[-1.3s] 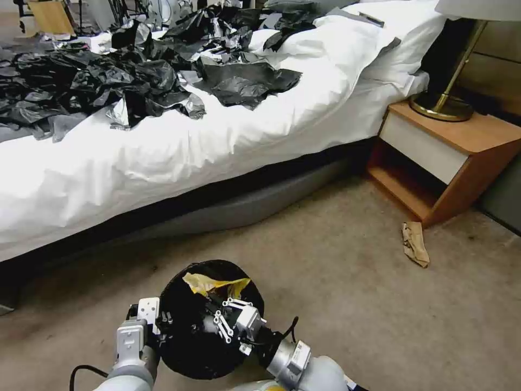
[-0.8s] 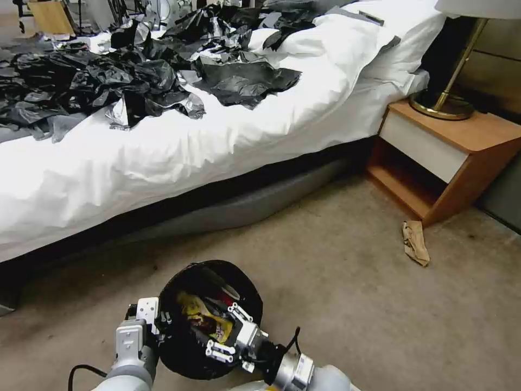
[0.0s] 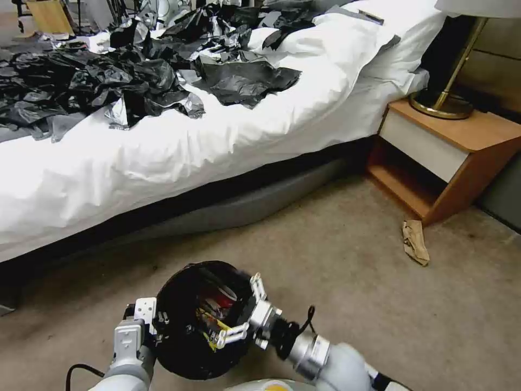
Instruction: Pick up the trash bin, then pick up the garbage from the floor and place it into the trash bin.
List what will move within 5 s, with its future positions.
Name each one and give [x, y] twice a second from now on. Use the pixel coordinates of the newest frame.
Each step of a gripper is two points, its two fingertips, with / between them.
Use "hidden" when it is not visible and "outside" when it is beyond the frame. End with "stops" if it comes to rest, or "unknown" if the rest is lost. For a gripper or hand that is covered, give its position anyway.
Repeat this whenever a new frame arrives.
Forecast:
yellow snack wrapper: [212, 328] [213, 327] [214, 325] [216, 323] [216, 322] stops
crumpled brown paper bag: [415, 242] [411, 240] [406, 238] [401, 235] [360, 222] [319, 209] [303, 210] [304, 220] [305, 230] [307, 243] [307, 246]
robot's right gripper: [230, 266]/[201, 310] [297, 208]/[258, 231] [339, 236]/[299, 246] [348, 243]/[307, 252] [352, 240]/[311, 248] [354, 237]/[313, 245] [354, 236]/[312, 244] [353, 237]/[312, 245] [354, 236]/[313, 244] [353, 233]/[312, 242] [353, 229]/[311, 239]

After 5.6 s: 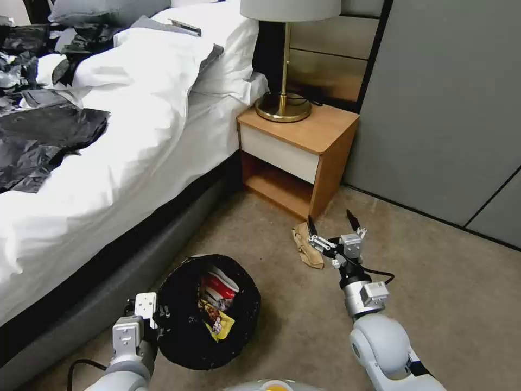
white trash bin with black liner: [208, 312] [209, 314] [210, 316] [209, 319] [205, 320] [203, 319] [204, 321] stops
crumpled brown paper bag: [307, 246] [307, 246] [307, 246] [307, 246] [307, 246] [307, 246] [307, 246] [306, 245] [304, 241] [306, 239] [276, 252]
robot's left gripper: [162, 295]/[162, 295] [163, 297]/[163, 297] [163, 298]/[163, 298] [163, 304]/[163, 304] [158, 310]/[159, 310] [157, 311]/[157, 311] [158, 315]/[158, 315] [159, 315]/[159, 315] [159, 312]/[159, 312] stops
robot's right gripper: [349, 209]/[311, 215] [342, 229]/[309, 234] [339, 240]/[308, 244] [331, 238]/[302, 245] [318, 231]/[292, 237] [322, 235]/[298, 241] [321, 237]/[298, 243] [321, 249]/[300, 255] [315, 249]/[308, 251] [314, 251]/[314, 251] [309, 240]/[309, 240]

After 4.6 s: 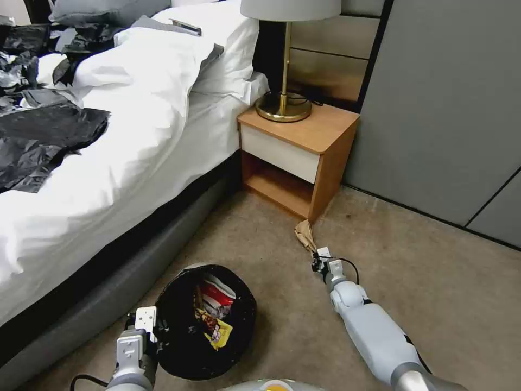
crumpled brown paper bag: [307, 239] [268, 255] [230, 272] [202, 292] [198, 302] [201, 315] [207, 326] stops
robot's left gripper: [160, 312]/[160, 312] [161, 310]/[161, 310] [162, 307]/[162, 307] [164, 305]/[164, 305] [165, 303]/[165, 303] [165, 303]/[165, 303] [163, 304]/[163, 303] [162, 306]/[162, 306] stops
robot's right gripper: [314, 251]/[314, 251] [302, 227]/[302, 227] [239, 254]/[239, 254] [221, 311]/[221, 311] [215, 316]/[213, 320] [225, 302]/[210, 329] [239, 293]/[215, 337] [248, 262]/[220, 304] [274, 222]/[239, 254] [332, 214]/[290, 231] [348, 221]/[307, 234]

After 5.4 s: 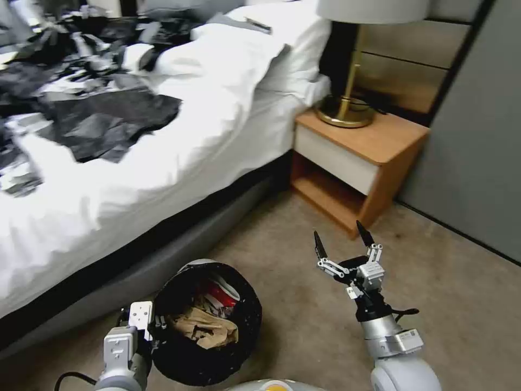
white trash bin with black liner: [207, 323] [207, 325] [207, 327] [207, 327] [206, 327] [204, 327] [204, 324] [204, 322] [202, 318] [202, 315] [202, 307]
yellow snack wrapper: hidden hidden hidden hidden hidden [198, 307] [197, 303] [196, 300] [195, 297] [196, 296] [198, 289]
crumpled brown paper bag: [206, 328] [204, 332] [204, 333] [204, 334] [203, 335] [201, 333] [200, 330] [199, 327] [198, 323] [199, 320] [199, 311]
robot's left gripper: [159, 305]/[159, 305] [158, 307]/[159, 307] [159, 310]/[159, 310] [158, 310]/[159, 310] [156, 311]/[156, 311] [155, 309]/[156, 309] [155, 307]/[155, 307] [155, 304]/[155, 304] [152, 301]/[152, 301] [154, 301]/[154, 301] [153, 293]/[153, 293]
robot's right gripper: [357, 223]/[316, 234] [363, 222]/[322, 232] [356, 222]/[316, 234] [347, 224]/[307, 238] [342, 224]/[303, 239] [341, 225]/[302, 240] [342, 226]/[302, 241] stops

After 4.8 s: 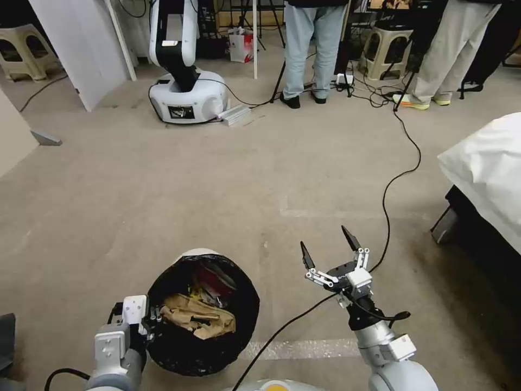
white trash bin with black liner: [203, 313] [201, 299] [201, 289] [201, 290] [200, 295] [200, 291] [196, 280] [189, 264] stops
yellow snack wrapper: [198, 296] [198, 278] [199, 268] [201, 272] [201, 279] [200, 278] [199, 275] hidden hidden hidden hidden
crumpled brown paper bag: [199, 317] [199, 303] [200, 294] [201, 296] [201, 301] [202, 299] [200, 286] [198, 265] [197, 261] stops
robot's left gripper: [154, 297]/[154, 297] [154, 289]/[154, 289] [154, 271]/[155, 271] [161, 274]/[161, 274] [160, 282]/[161, 282] [160, 284]/[160, 284] [161, 274]/[165, 274] [151, 272]/[170, 266] [139, 273]/[174, 263] [132, 268]/[173, 263] [132, 253]/[178, 255]
robot's right gripper: [342, 228]/[302, 244] [342, 232]/[303, 247] [339, 235]/[300, 250] [335, 238]/[297, 254] [332, 241]/[295, 257] [330, 243]/[293, 260] [329, 246]/[292, 264] [324, 250]/[289, 268] [320, 253]/[285, 273] [337, 236]/[298, 245] [362, 233]/[319, 238]

